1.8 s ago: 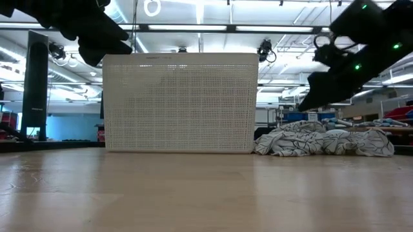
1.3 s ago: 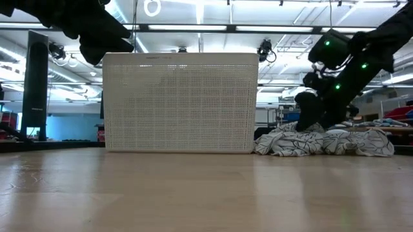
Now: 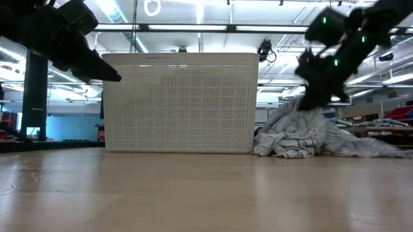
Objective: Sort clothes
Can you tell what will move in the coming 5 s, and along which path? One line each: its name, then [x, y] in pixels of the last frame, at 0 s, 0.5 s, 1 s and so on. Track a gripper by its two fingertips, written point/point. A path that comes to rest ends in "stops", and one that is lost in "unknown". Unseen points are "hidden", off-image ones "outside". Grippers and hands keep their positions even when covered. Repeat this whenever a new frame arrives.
white cloth with black line pattern: [310, 133] [292, 96] [261, 51] [236, 27] [212, 29] [212, 50] [213, 77] [213, 94] stops
robot's left gripper: [121, 80]/[117, 75] [117, 91]/[112, 85] [117, 90]/[112, 84] [115, 83]/[110, 77] [108, 67]/[100, 59] [106, 65]/[97, 57] stops
robot's right gripper: [299, 117]/[299, 117] [284, 47]/[284, 47] [251, 1]/[252, 2] outside outside [210, 13]/[211, 13] [206, 68]/[206, 69] [205, 88]/[207, 90] [197, 68]/[204, 73] [208, 50]/[215, 57] [241, 15]/[244, 26]

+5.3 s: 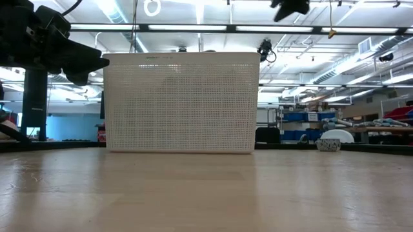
robot's right gripper: [271, 8]/[274, 22] [295, 34]/[293, 47] [304, 65]/[299, 77] [323, 74]/[312, 87] [319, 86]/[311, 98] [322, 111]/[318, 119] [320, 112]/[317, 119] [318, 108]/[315, 115] [318, 107]/[315, 114] [318, 107]/[315, 115] [317, 91]/[312, 100]

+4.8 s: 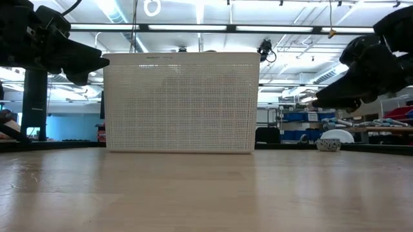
robot's right gripper: [315, 99]/[311, 107] [323, 76]/[316, 87] [331, 86]/[327, 95] [330, 89]/[327, 96] [328, 84]/[324, 92] [326, 79]/[323, 87] stops

